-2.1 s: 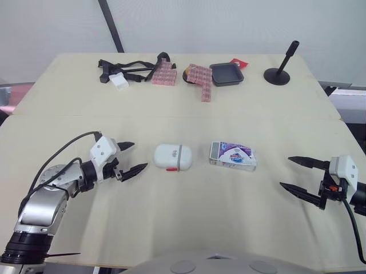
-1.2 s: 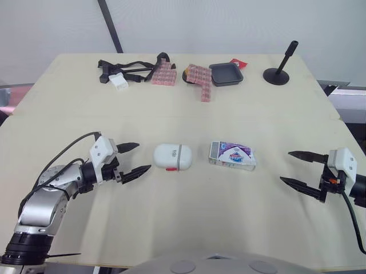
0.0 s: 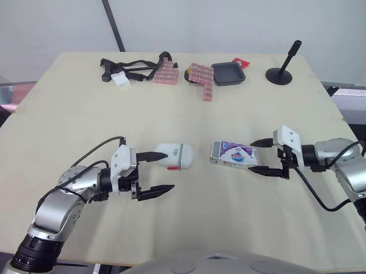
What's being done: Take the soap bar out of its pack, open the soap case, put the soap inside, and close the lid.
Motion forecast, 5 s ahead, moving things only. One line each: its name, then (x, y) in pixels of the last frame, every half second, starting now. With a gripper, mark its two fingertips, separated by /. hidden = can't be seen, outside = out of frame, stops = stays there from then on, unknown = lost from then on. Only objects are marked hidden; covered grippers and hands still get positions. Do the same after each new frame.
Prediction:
purple and white soap pack: (233, 156) (234, 155) (234, 155) (237, 155) (240, 155) (242, 155) (244, 155) (248, 155) (259, 157) (273, 156) (287, 154)
green soap bar: hidden hidden hidden hidden hidden (232, 156) (232, 155) (235, 155) (239, 156) stops
right gripper: (250, 144)/(248, 168) (248, 144)/(245, 167) (245, 144)/(242, 168) (249, 146)/(246, 168) (253, 148)/(249, 167) (257, 150)/(252, 166) (259, 150)/(254, 164) (264, 150)/(260, 165) (276, 151)/(272, 166) (293, 151)/(288, 167) (307, 150)/(300, 166)

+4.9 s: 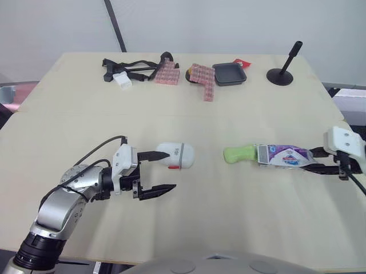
purple and white soap pack: (285, 156) (293, 147) (301, 138) (309, 130) (305, 132) stops
left gripper: (170, 155)/(176, 185) (172, 155)/(178, 185) (173, 155)/(179, 186) (174, 155)/(181, 186) (174, 156)/(181, 187) (174, 155)/(181, 186) (170, 148)/(173, 177) (166, 141)/(166, 169) (165, 139)/(163, 166) (170, 143)/(167, 169) (170, 144)/(168, 169)
right gripper: (306, 151)/(300, 167) (309, 147)/(302, 159) (312, 143)/(304, 152) (315, 139)/(306, 144) (317, 139)/(297, 142) (287, 120)/(268, 137) (274, 137)/(262, 160) (262, 154)/(257, 183) (256, 164)/(253, 196) stops

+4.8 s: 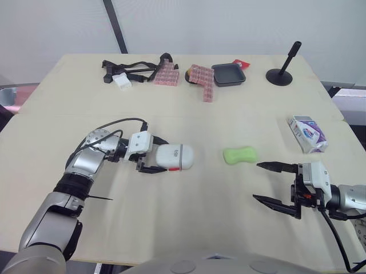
white soap case body: (170, 157) (170, 157) (171, 157) (171, 156) (177, 156) (185, 155) (194, 155) (197, 155) stops
white soap case lid: (188, 157) (188, 157) (189, 157) (189, 156) (195, 156) (205, 156) (215, 155) (219, 156) (222, 158) stops
left gripper: (169, 144)/(168, 170) (170, 144)/(169, 169) (171, 144)/(170, 168) (172, 143)/(171, 168) (178, 142)/(176, 168) (187, 140)/(184, 167) (196, 138)/(193, 167) (199, 138)/(196, 168) (201, 140)/(198, 169) stops
right gripper: (256, 164)/(252, 195) (256, 168)/(252, 198) (256, 167)/(252, 198) (256, 167)/(252, 197) (247, 165)/(244, 189) (231, 161)/(232, 175) (216, 158)/(219, 162) (212, 158)/(216, 159) (209, 159)/(216, 159) (208, 160)/(216, 159) (211, 161)/(216, 160)

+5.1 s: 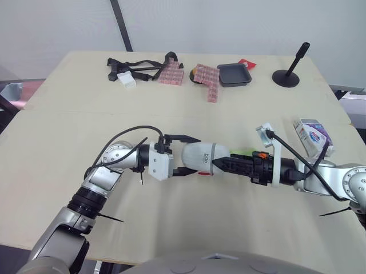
white soap case body: (198, 158) (198, 158) (197, 157) (197, 156) (196, 156) (195, 156) (194, 156) (194, 157) (194, 157) (191, 154) (188, 151)
white soap case lid: (221, 159) (221, 159) (227, 160) (233, 161) (239, 163) (270, 159) (286, 154) (279, 149) (275, 146) (273, 145) (270, 143)
grey ribbed soap tray: hidden hidden hidden hidden (201, 156) (200, 156) (199, 157) (199, 157) (199, 157) (196, 154) (192, 152)
left gripper: (201, 141)/(198, 171) (201, 140)/(197, 170) (199, 140)/(196, 170) (198, 140)/(195, 169) (196, 140)/(194, 169) (195, 140)/(194, 169) (195, 141)/(194, 170) (195, 142)/(194, 171) (194, 141)/(193, 170) (190, 140)/(191, 168) (187, 138)/(188, 164)
right gripper: (212, 162)/(216, 160) (213, 160)/(216, 160) (220, 161)/(223, 161) (227, 161)/(230, 162) (234, 162)/(236, 163) (264, 160)/(268, 159) (279, 155)/(284, 154) (274, 152)/(279, 152) (272, 145)/(269, 150) (266, 143)/(256, 163) (256, 162)/(250, 193)

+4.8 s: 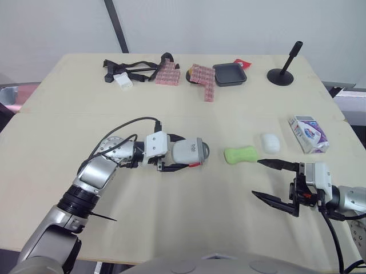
white soap case body: (188, 152) (189, 150) (193, 150) (198, 152) (198, 152) (186, 150) (180, 149) (175, 150) (170, 150) stops
grey ribbed soap tray: (192, 152) (193, 151) (196, 152) (202, 153) stops
left gripper: (186, 139)/(189, 165) (188, 137)/(188, 162) (192, 138)/(191, 162) (197, 140)/(196, 163) (197, 140)/(196, 163) (185, 137)/(184, 160) (180, 137)/(177, 160) (175, 137)/(172, 160) (171, 137)/(168, 160) (172, 136)/(167, 162) (171, 133)/(169, 160)
right gripper: (257, 161)/(251, 191) (253, 165)/(248, 195) (252, 165)/(246, 195) (252, 164)/(245, 194) (251, 167)/(245, 195) (252, 166)/(245, 194) stops

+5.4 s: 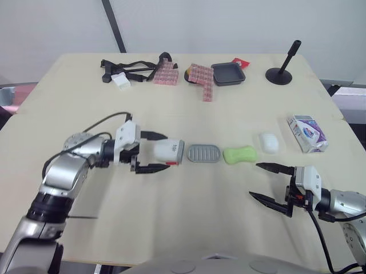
left gripper: (168, 138)/(170, 166) (161, 159)/(160, 191) (159, 162)/(161, 193) (158, 170)/(163, 202) (153, 177)/(159, 211) (154, 172)/(159, 205) (154, 166)/(158, 199) (159, 162)/(165, 195) (161, 166)/(167, 199) (158, 170)/(164, 203) (157, 161)/(165, 193)
right gripper: (256, 164)/(249, 192) (257, 164)/(250, 192) (257, 164)/(250, 191) (256, 160)/(250, 188) (252, 151)/(250, 179) (244, 147)/(243, 173) (236, 143)/(236, 168) (232, 144)/(233, 168) (232, 144)/(235, 168) (233, 148)/(233, 164) (232, 148)/(232, 164)

